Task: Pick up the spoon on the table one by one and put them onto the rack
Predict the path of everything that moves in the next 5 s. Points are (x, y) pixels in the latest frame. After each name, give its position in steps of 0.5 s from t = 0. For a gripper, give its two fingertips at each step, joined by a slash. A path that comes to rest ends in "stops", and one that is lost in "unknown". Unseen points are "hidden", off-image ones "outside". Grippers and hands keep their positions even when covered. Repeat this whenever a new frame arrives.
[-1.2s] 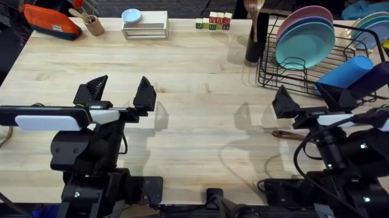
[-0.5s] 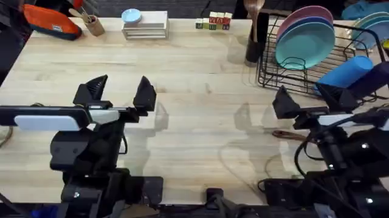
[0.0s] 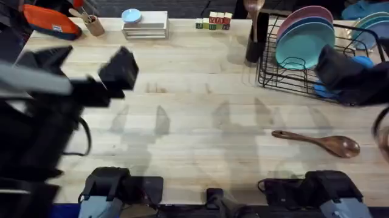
robot's left gripper: (71, 45)/(119, 45) (59, 6)/(112, 6) (73, 13)/(121, 13) (73, 14)/(121, 14) (73, 14)/(121, 14) (73, 14)/(121, 14) (72, 13)/(121, 13) (71, 8)/(120, 8) stops
robot's right gripper: (332, 42)/(385, 37) (329, 14)/(381, 6) (320, 32)/(366, 27) (334, 44)/(375, 62) (345, 37)/(368, 74) (362, 77)/outside (379, 77)/outside (360, 83)/(385, 119) (327, 107)/(345, 139) (316, 115)/(329, 145) (313, 120)/(324, 149)

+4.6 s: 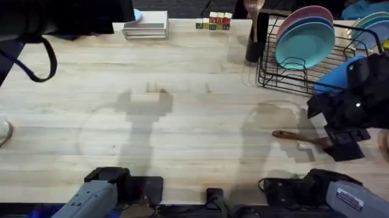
dark wooden spoon: (320, 143) (320, 143) (320, 143) (322, 143) (331, 138) (345, 101) (337, 52) (300, 21) (277, 12) (268, 16) (263, 21)
robot's right gripper: (314, 117)/(328, 147) (314, 121)/(324, 150) (315, 130)/(320, 148) (320, 141)/(320, 141) (333, 137)/(333, 137) (355, 103)/(355, 103) (347, 40)/(347, 40) outside outside outside (267, 14)/(267, 14)

